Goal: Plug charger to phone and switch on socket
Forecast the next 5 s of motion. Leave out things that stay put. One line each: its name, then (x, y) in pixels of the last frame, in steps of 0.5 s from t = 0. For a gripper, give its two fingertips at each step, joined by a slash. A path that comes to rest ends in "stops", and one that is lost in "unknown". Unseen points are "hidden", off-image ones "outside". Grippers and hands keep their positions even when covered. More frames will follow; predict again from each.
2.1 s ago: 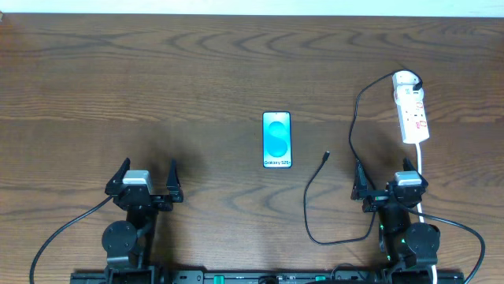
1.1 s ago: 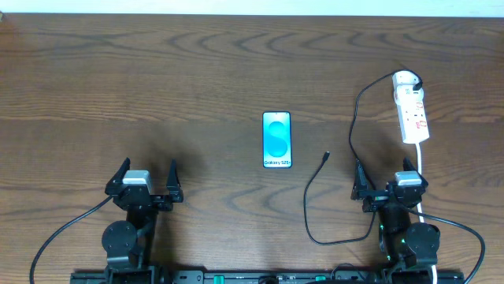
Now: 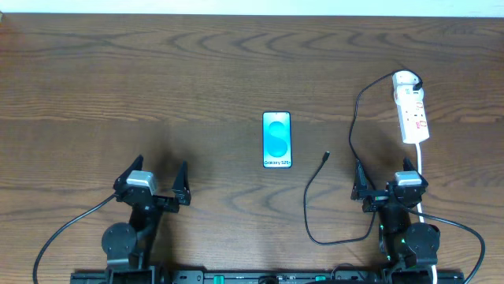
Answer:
robot's left gripper: (144, 157)/(184, 162) (131, 138)/(176, 147) (176, 109)/(207, 112) (194, 129)/(235, 126) (220, 119)/(261, 115) (250, 135)/(286, 134) (258, 132)/(294, 130) (259, 137)/(294, 135) (261, 136)/(296, 136) (259, 140)/(293, 140) (259, 140)/(293, 140)

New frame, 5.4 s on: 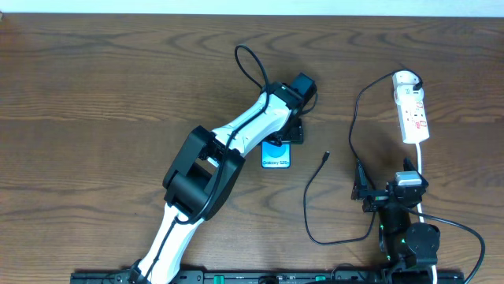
blue-screen Galaxy phone: (276, 140) (275, 139) (278, 136) (284, 122) (272, 88) (262, 81) stops
robot's left gripper: (262, 141)/(289, 140) (262, 142)/(288, 141) (261, 135)/(291, 133) (277, 127)/(302, 111) (268, 100)/(278, 70) (260, 95)/(266, 60) stops
robot's right gripper: (359, 162)/(402, 159) (359, 162)/(402, 159) (359, 162)/(402, 159) (359, 162)/(402, 159) (359, 162)/(402, 159) (359, 162)/(402, 159) (359, 162)/(402, 159) (353, 164)/(395, 158) (344, 172)/(379, 148) (318, 129)/(344, 108) (286, 118)/(326, 108)

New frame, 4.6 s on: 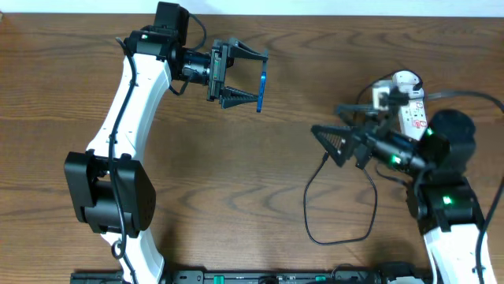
blue-screen Galaxy phone: (262, 81) (262, 81) (259, 81) (254, 81) (254, 81) (254, 80) (258, 78) (268, 74) (274, 69) (275, 64) (269, 62)
robot's left gripper: (260, 95)/(266, 59) (259, 96)/(266, 61) (257, 96)/(265, 63) (249, 98)/(260, 66) (249, 98)/(259, 66) (251, 98)/(261, 66) (252, 97)/(262, 65) (251, 100)/(263, 61) (253, 96)/(262, 60) (258, 88)/(264, 55) (257, 84)/(262, 54)
robot's right gripper: (312, 128)/(333, 109) (275, 108)/(317, 97) (247, 99)/(289, 96) (247, 91)/(277, 92) (250, 88)/(269, 90) (255, 85)/(267, 86) (258, 85)/(262, 85) (262, 83)/(262, 83) (290, 67)/(290, 67) (275, 65)/(275, 65) (272, 63)/(272, 63)

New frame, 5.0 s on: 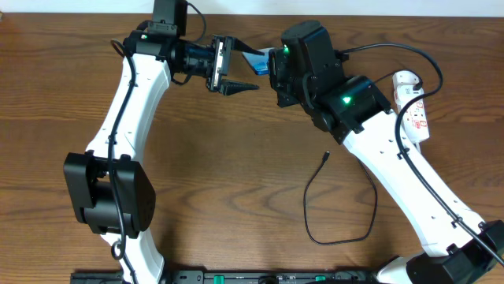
blue-screen Galaxy phone: (269, 62) (263, 58) (262, 59) (260, 61) (256, 62) (251, 62) (244, 70) stops
robot's left gripper: (257, 84)/(262, 54) (258, 73)/(262, 48) (259, 68)/(261, 53) (260, 61)/(260, 59) (256, 60)/(256, 58) (252, 61)/(252, 60) (243, 71)/(244, 70) stops
robot's right gripper: (272, 63)/(272, 63) (266, 60)/(266, 60) (266, 60)/(266, 61) (263, 60)/(263, 64) (276, 28)/(287, 71) (342, 79)/(373, 108) (335, 128)/(370, 146) (325, 150)/(347, 166) (319, 153)/(336, 167) (318, 153)/(333, 166) (319, 153)/(328, 162)

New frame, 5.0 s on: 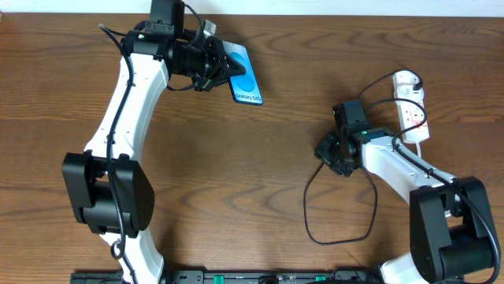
blue-screen Galaxy phone: (243, 73) (243, 73) (243, 73) (245, 68) (257, 44) (281, 29) (290, 26) (299, 31) (304, 34) stops
black charger cable: (356, 157) (356, 157) (356, 157) (356, 157) (354, 154) (347, 150) (339, 145) (332, 141) stops
robot's left gripper: (242, 72)/(243, 71) (242, 72)/(243, 71) (242, 72)/(243, 71) (242, 72)/(243, 71) (260, 38)/(261, 38) (283, 20)/(283, 20) (290, 21)/(290, 20) (300, 26)/(300, 25) (307, 27)/(307, 27) stops
robot's right gripper: (319, 153)/(328, 162) (319, 155)/(327, 162) (319, 157)/(326, 163) (322, 160)/(322, 160) (315, 135)/(315, 135) (301, 116)/(301, 116) (297, 111)/(297, 111) (295, 106)/(295, 106) (290, 104)/(290, 104) (291, 101)/(291, 101) (293, 100)/(293, 100)

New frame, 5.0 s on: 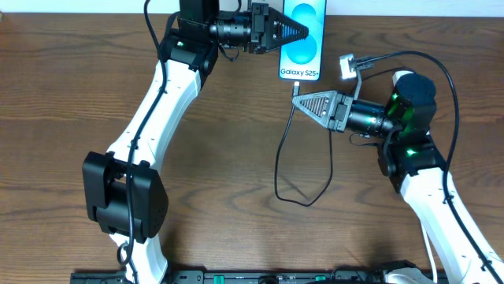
blue-screen Galaxy phone: (303, 35) (303, 35) (303, 35) (303, 35) (302, 35) (301, 34) (301, 35) (265, 53) (271, 103) (269, 116) (272, 114)
black charger cable: (330, 138) (330, 138) (330, 138) (330, 138) (330, 137) (328, 136) (328, 137) (328, 144) (328, 158) (337, 162) (338, 162)
robot's left gripper: (306, 31)/(306, 31) (306, 31)/(306, 31) (306, 32)/(307, 31) (306, 32)/(306, 31) (306, 32)/(306, 31) (304, 30)/(305, 30) (304, 31)/(305, 31) (267, 54)/(268, 54) (273, 103)/(274, 103) (271, 117)/(272, 117) (274, 116)/(275, 116)
robot's right gripper: (293, 100)/(293, 100) (294, 100)/(294, 100) (294, 100)/(294, 100) (295, 98)/(295, 98) (295, 97)/(295, 97) (296, 94)/(296, 94) (296, 90)/(298, 90) (292, 101)/(305, 113) (308, 135)/(336, 149) (320, 142)/(352, 155) (322, 141)/(355, 154)

